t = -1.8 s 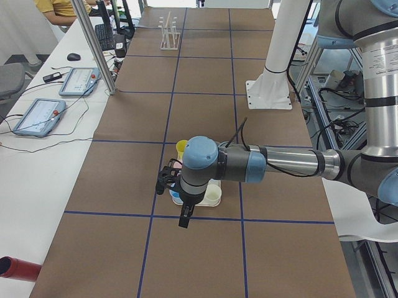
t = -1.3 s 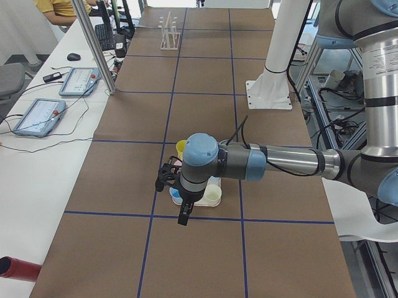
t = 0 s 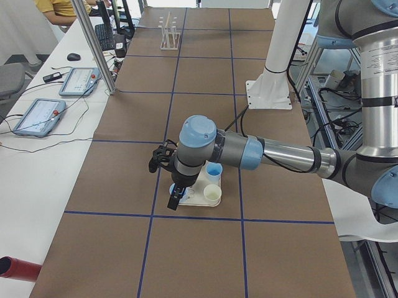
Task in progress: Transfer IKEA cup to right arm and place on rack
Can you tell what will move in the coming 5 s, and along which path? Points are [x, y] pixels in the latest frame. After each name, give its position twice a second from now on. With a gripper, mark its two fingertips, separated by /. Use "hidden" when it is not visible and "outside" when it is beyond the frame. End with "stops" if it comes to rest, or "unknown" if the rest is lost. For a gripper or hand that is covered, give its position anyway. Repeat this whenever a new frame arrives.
robot's left gripper: [169, 203]/[179, 182] [153, 176]/[168, 160] [145, 176]/[162, 161] [148, 182]/[164, 167] [159, 194]/[172, 178] [165, 203]/[177, 187] [167, 205]/[178, 189] [169, 203]/[179, 190] [174, 198]/[178, 193] [175, 194]/[175, 194] [168, 184]/[169, 184]
robot's right gripper: [200, 3]/outside [198, 1]/outside [197, 9]/[191, 6] [199, 27]/[194, 24] [200, 36]/[195, 32] [200, 39]/[195, 35] stops

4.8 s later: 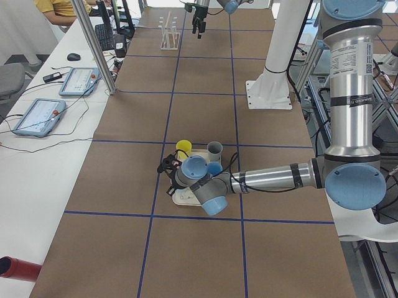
robot's left gripper: [174, 187]/[175, 187] [157, 182]/[157, 182] [150, 151]/[150, 150] [173, 108]/[173, 107] [192, 79]/[192, 79] [198, 63]/[198, 62] [199, 60]/[199, 59] [200, 62]/[200, 62] [201, 64]/[201, 63] [204, 66]/[204, 65] [207, 67]/[207, 66]
robot's right gripper: [199, 39]/[195, 34] [198, 40]/[192, 35] [198, 47]/[191, 42] [209, 57]/[199, 52] [213, 64]/[200, 60] [214, 69]/[200, 65] stops

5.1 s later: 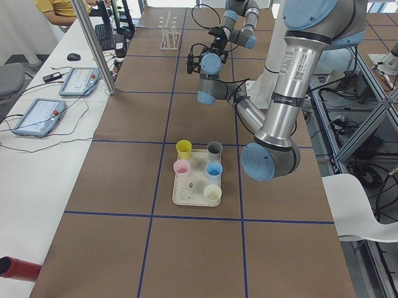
light blue cup: hidden hidden hidden hidden hidden [197, 63] [182, 52] [167, 32] [164, 20] [167, 13] [171, 6]
robot's left gripper: [207, 67]/[207, 67] [208, 70]/[208, 70] [208, 71]/[208, 71] [208, 71]/[208, 70] [204, 77]/[206, 65] [191, 103]/[196, 86] [180, 129]/[189, 113] [173, 154]/[185, 139] [175, 160]/[188, 145] stops
robot's right gripper: [217, 69]/[203, 65] [216, 69]/[203, 65] [216, 69]/[204, 66] [215, 69]/[204, 66] [214, 70]/[204, 67] [204, 68]/[195, 65] [186, 53]/[178, 50] [171, 35]/[163, 29] [165, 15]/[156, 11] [165, 3]/[157, 0] [175, 4]/[167, 3]

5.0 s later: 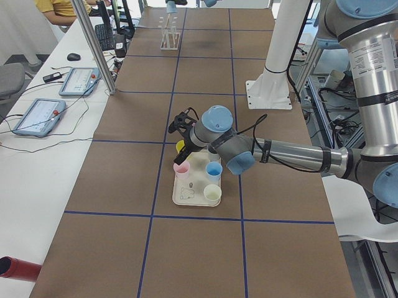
light blue cup: [171, 6] [173, 7] [175, 8] [177, 9] [177, 12] [177, 15] [177, 17] [176, 19] [176, 21] [175, 24] [175, 27]
robot's right gripper: [174, 4]/[166, 3] [179, 6]/[171, 6] [181, 7]/[173, 7] [179, 6]/[171, 7] [179, 8]/[171, 10] [179, 10]/[172, 12] [179, 11]/[172, 13] [178, 12]/[171, 14] stops

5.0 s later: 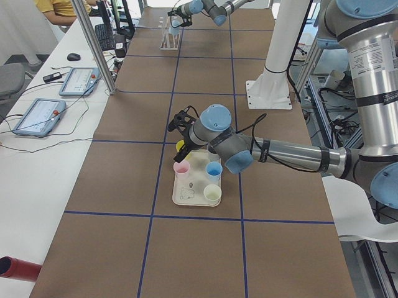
cream cup: [213, 194] [213, 194] hidden hidden hidden hidden hidden hidden hidden hidden [193, 151]
robot's left gripper: [177, 158]/[190, 143] [174, 166]/[188, 151] [180, 191]/[193, 175] [195, 207]/[206, 190] [201, 204]/[211, 186] [204, 204]/[213, 188] [202, 204]/[209, 192] [205, 202]/[209, 196] [208, 198]/[208, 197] [204, 193]/[204, 192] [191, 162]/[191, 162]
robot's right gripper: [179, 13]/[169, 15] [181, 18]/[170, 16] [190, 30]/[179, 24] [197, 37]/[186, 30] [198, 38]/[187, 32] [198, 38]/[187, 32] [198, 38]/[187, 32] [198, 38]/[187, 32] [198, 38]/[186, 32] [197, 40]/[185, 33] [199, 52]/[188, 46]

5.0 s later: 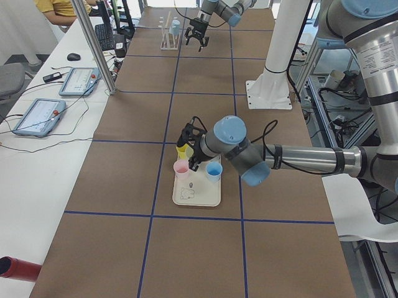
robot's left gripper: [191, 166]/[191, 166] [192, 118]/[193, 118] [200, 83]/[200, 82] [203, 62]/[203, 61] [206, 58]/[206, 58] [206, 62]/[206, 61] [208, 64]/[208, 63] [210, 63]/[210, 62] [213, 63]/[213, 63] [213, 64]/[213, 64] [214, 66]/[214, 66]
robot's right gripper: [199, 50]/[187, 44] [211, 63]/[198, 59] [218, 70]/[205, 67] [220, 70]/[206, 67] [222, 68]/[207, 65] stops

